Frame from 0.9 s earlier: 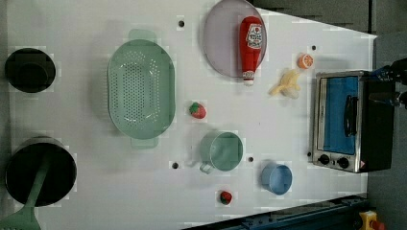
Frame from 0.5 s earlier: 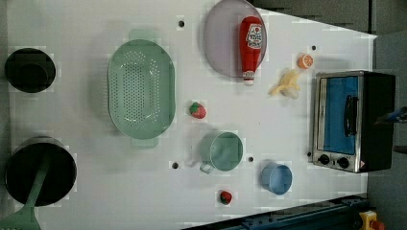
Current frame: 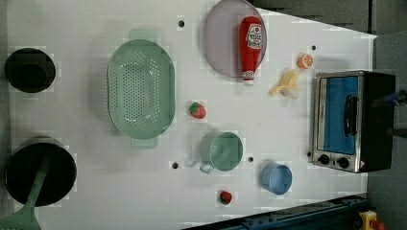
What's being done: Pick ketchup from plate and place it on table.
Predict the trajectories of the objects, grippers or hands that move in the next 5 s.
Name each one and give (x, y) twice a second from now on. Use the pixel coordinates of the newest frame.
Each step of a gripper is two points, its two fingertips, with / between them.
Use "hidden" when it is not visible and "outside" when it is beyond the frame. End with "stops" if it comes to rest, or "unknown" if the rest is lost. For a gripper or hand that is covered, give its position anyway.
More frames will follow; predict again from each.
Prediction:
red ketchup bottle: (251, 48) (251, 48) (251, 48) (251, 48) (251, 48) (251, 48) (254, 45) (268, 43) (297, 46) (347, 57) (324, 96)
black robot gripper: (372, 104)/(388, 132) (307, 86)/(326, 108) (273, 74)/(294, 87) (256, 63)/(275, 71) (238, 58)/(258, 62) (233, 51)/(257, 54) (239, 47)/(259, 50) (253, 45)/(273, 48) (280, 48)/(301, 50) (327, 58)/(347, 60) (306, 96)/(326, 98)

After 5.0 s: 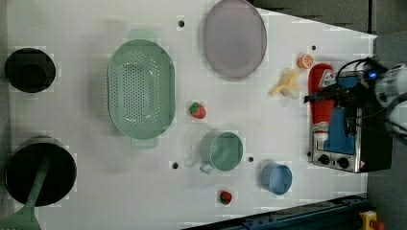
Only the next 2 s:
red ketchup bottle: (321, 99) (288, 115) (267, 125) stops
black robot gripper: (304, 99)/(323, 102) (277, 117)/(295, 122) (267, 124)/(285, 133) (343, 94)/(360, 116) (383, 79)/(399, 107)

